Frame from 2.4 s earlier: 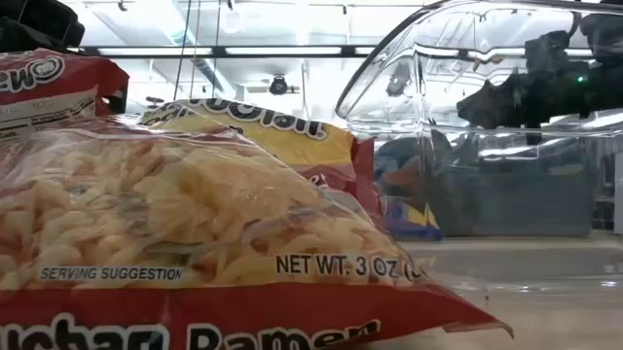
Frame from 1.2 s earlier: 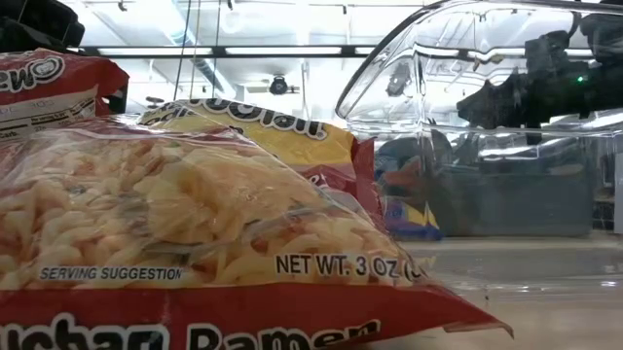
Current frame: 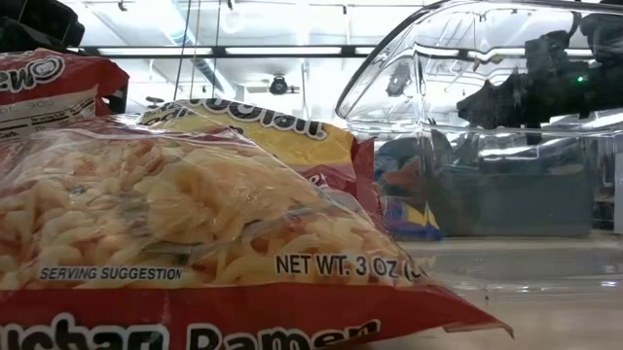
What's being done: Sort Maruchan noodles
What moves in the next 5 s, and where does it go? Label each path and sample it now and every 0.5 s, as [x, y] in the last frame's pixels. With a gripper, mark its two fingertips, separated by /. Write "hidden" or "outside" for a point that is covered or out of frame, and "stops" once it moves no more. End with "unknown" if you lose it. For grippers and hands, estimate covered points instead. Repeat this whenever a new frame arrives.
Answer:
robot's left gripper: [118, 73]/[97, 64] [121, 51]/[99, 42] [121, 20]/[100, 5] outside [161, 40]/[157, 30] [160, 37]/[155, 27] [163, 45]/[157, 33] [166, 55]/[162, 44] [167, 58]/[164, 49] stops
robot's right gripper: [462, 106]/[464, 113] [462, 106]/[464, 113] [462, 104]/[464, 111] [464, 73]/[463, 82] [453, 48]/[451, 57] [389, 64]/[391, 70] [364, 89]/[363, 93] [373, 111]/[359, 116] [391, 146]/[372, 139] [391, 153]/[378, 148] [389, 167]/[383, 165]

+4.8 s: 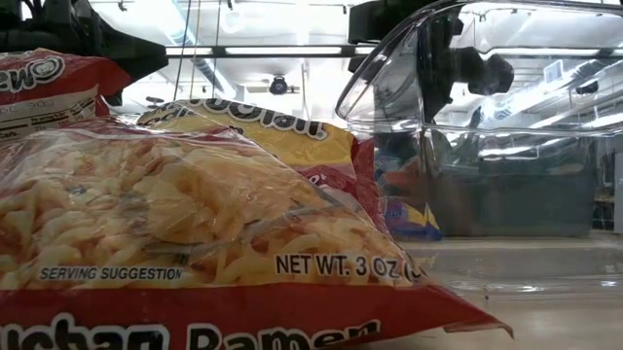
blue and yellow noodle packet: hidden hidden [365, 150] [371, 115] [426, 102] hidden hidden hidden hidden hidden hidden
robot's right gripper: [389, 153]/[378, 149] [382, 169]/[381, 168] [357, 110]/[357, 110] [373, 53]/[373, 53] [427, 64]/[427, 63] [451, 109]/[448, 109] [390, 76]/[387, 80] [342, 106]/[335, 111] [334, 150]/[317, 156] [335, 182]/[316, 184] [334, 201]/[316, 203]

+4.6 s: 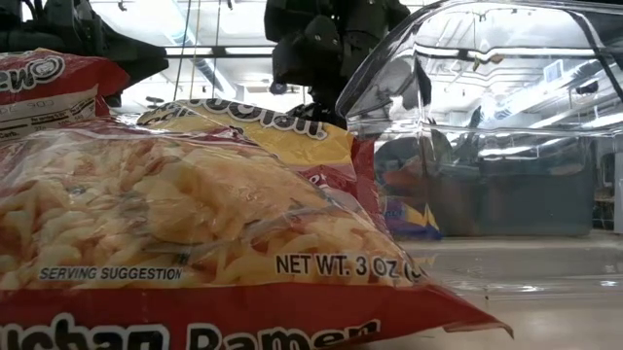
blue and yellow noodle packet: [394, 218] [393, 218] [375, 210] [350, 156] [379, 126] [443, 128] hidden hidden hidden hidden hidden
robot's right gripper: [334, 186]/[316, 187] [336, 209]/[318, 211] [326, 210]/[325, 210] [305, 121]/[305, 121] [357, 46]/[357, 46] [411, 103]/[411, 103] [381, 151]/[379, 152] [364, 97]/[362, 101] [288, 129]/[288, 135] [243, 166]/[247, 168] [247, 199]/[249, 198]

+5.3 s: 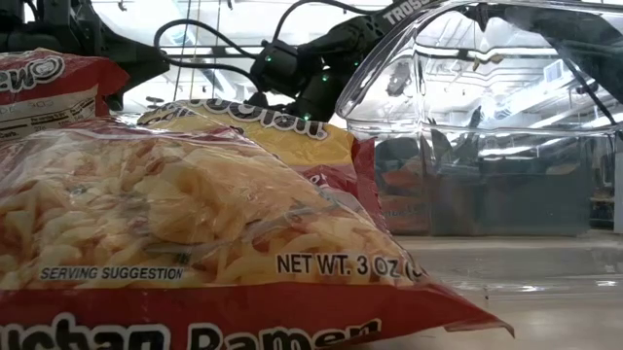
blue and yellow noodle packet: hidden hidden [294, 138] [308, 133] [346, 106] [421, 111] [489, 122] hidden hidden hidden hidden
robot's left gripper: [169, 65]/[166, 55] [169, 66]/[167, 57] [169, 66]/[167, 56] [169, 66]/[167, 57] [169, 66]/[167, 57] [169, 66]/[167, 57] [169, 66]/[167, 56] [169, 68]/[168, 59] [169, 54]/[163, 43] [194, 76]/[190, 65] [189, 100]/[190, 86]
robot's right gripper: [254, 202]/[254, 202] [265, 165]/[265, 165] [282, 107]/[282, 107] [297, 103]/[297, 103] [329, 76]/[329, 76] [410, 51]/[410, 51] [482, 92]/[482, 92] [481, 139]/[479, 139] [412, 100]/[411, 101] [385, 65]/[387, 65] [386, 87]/[386, 87]

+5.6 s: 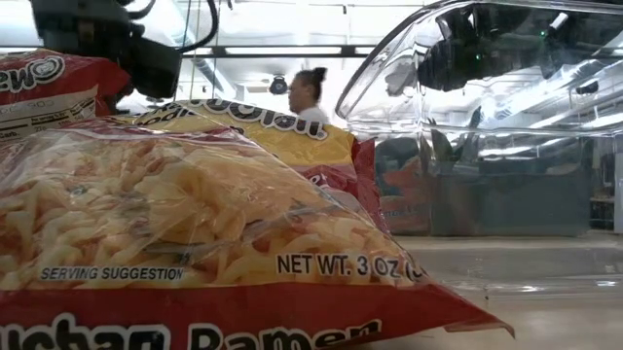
robot's left gripper: [105, 171]/[105, 161] [105, 203]/[102, 199] [121, 203]/[115, 194] [135, 199]/[131, 196] [153, 180]/[153, 180] [211, 114]/[211, 114] [195, 92]/[195, 92] [183, 133]/[183, 133] [181, 146]/[181, 146] [160, 151]/[160, 151] [140, 139]/[142, 142]

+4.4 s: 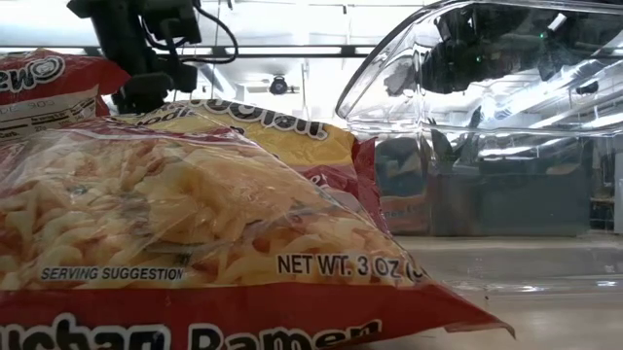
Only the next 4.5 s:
robot's left gripper: [159, 152]/[160, 152] [138, 149]/[139, 151] [186, 127]/[189, 126] [151, 147]/[154, 147] [142, 186]/[145, 190] [194, 136]/[195, 128] [152, 167]/[152, 153] [173, 199]/[177, 190] [173, 212]/[171, 212] [117, 181]/[110, 182]
robot's right gripper: [384, 82]/[383, 82] [384, 82]/[383, 82] [384, 81]/[383, 81] [384, 81]/[383, 81] [385, 82]/[383, 82] [385, 83]/[383, 83] [384, 74]/[382, 75] stops

